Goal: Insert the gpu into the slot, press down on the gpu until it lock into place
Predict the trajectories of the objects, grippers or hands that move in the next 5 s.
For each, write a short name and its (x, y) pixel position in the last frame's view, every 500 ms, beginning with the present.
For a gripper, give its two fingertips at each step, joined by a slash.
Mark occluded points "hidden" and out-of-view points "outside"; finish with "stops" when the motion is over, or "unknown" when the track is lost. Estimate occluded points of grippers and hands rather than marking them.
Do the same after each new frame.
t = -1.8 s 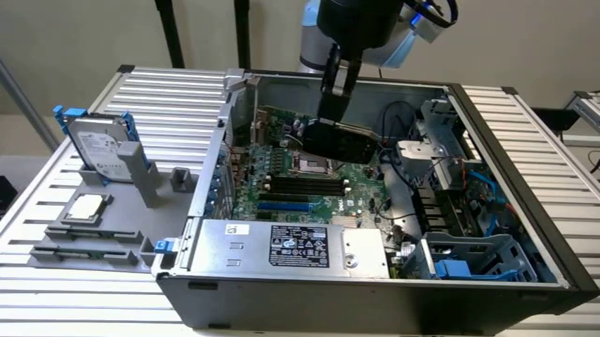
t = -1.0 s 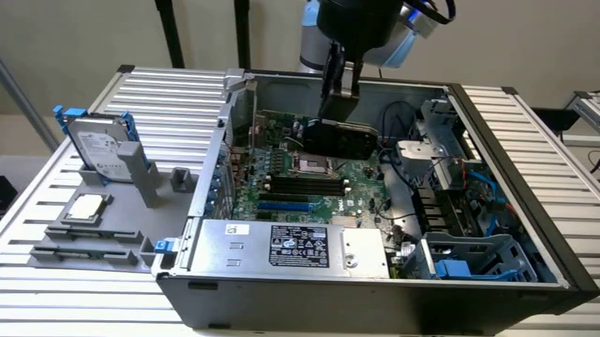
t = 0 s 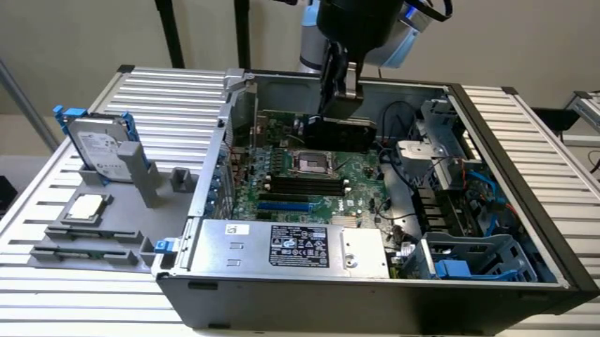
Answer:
graphics card: (314, 131) (313, 128) (312, 128) (311, 131) (310, 136) (309, 141) (307, 146) (302, 150) (296, 155) (293, 160) (291, 165)
gripper: (323, 120)/(324, 128) (321, 116)/(322, 124) (320, 118)/(321, 126) (319, 121)/(321, 129) (319, 126)/(320, 134) (318, 131)/(319, 139) (318, 135)/(319, 144) (310, 140)/(311, 148) (305, 144)/(306, 152) (304, 149)/(305, 157) (301, 155)/(302, 163)

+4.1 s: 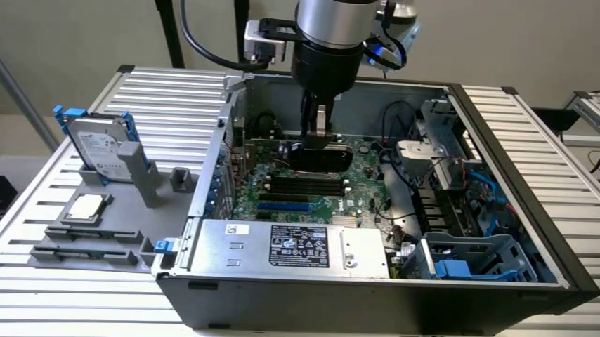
graphics card: (295, 155) (293, 161) (291, 166) (288, 172) (286, 177) (285, 179) (284, 181) (283, 183) (282, 185) (280, 188) (278, 189)
gripper: (305, 145)/(306, 153) (304, 150)/(305, 158) (300, 156)/(301, 164) (297, 162)/(297, 170) (295, 167)/(295, 175) (294, 170)/(294, 178) (294, 170)/(294, 179) (293, 173)/(293, 181) (292, 176)/(292, 185) stops

